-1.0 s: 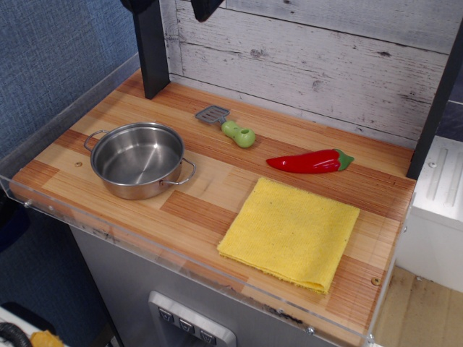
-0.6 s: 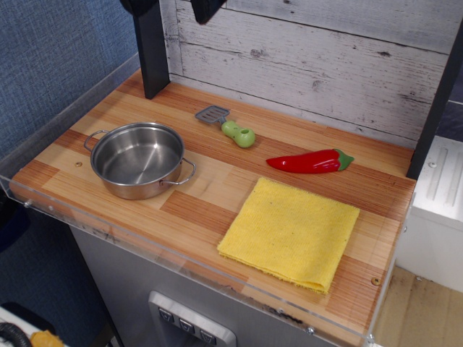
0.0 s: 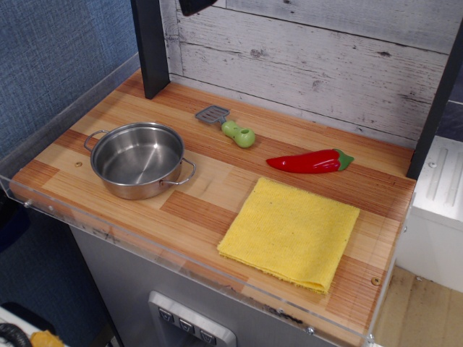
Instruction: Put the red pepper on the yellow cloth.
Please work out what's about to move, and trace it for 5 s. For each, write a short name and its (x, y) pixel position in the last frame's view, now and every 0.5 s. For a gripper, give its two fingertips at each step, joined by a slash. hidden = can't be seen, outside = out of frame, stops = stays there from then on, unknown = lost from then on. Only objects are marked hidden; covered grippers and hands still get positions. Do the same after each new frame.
red chili pepper: (310, 161) (310, 161) (310, 161) (310, 161) (310, 161) (312, 162) (312, 164) (315, 154) (318, 117) (297, 129) (263, 175)
black robot gripper: (187, 14)/(150, 0) (254, 35)/(228, 6) (299, 69)/(281, 36) (300, 125)/(292, 92) (302, 166)/(296, 130) (319, 182)/(312, 144) (323, 177)/(318, 158) (327, 166)/(323, 147) (331, 129)/(326, 111) (308, 143)/(304, 122) (271, 192)/(268, 168)

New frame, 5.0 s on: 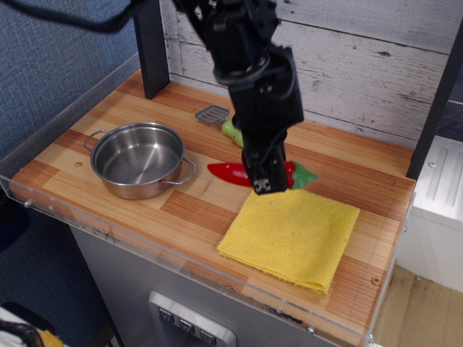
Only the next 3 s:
red chili pepper: (263, 175) (257, 214) (275, 245) (282, 235) stops
folded yellow cloth: (290, 234) (290, 234) (292, 233) (298, 227) stops
black robot gripper: (271, 192)/(268, 168) (265, 230)/(264, 207) (282, 262)/(281, 239) (290, 265)/(289, 223) (290, 254)/(289, 210) (304, 193)/(302, 148) (300, 165)/(298, 120)

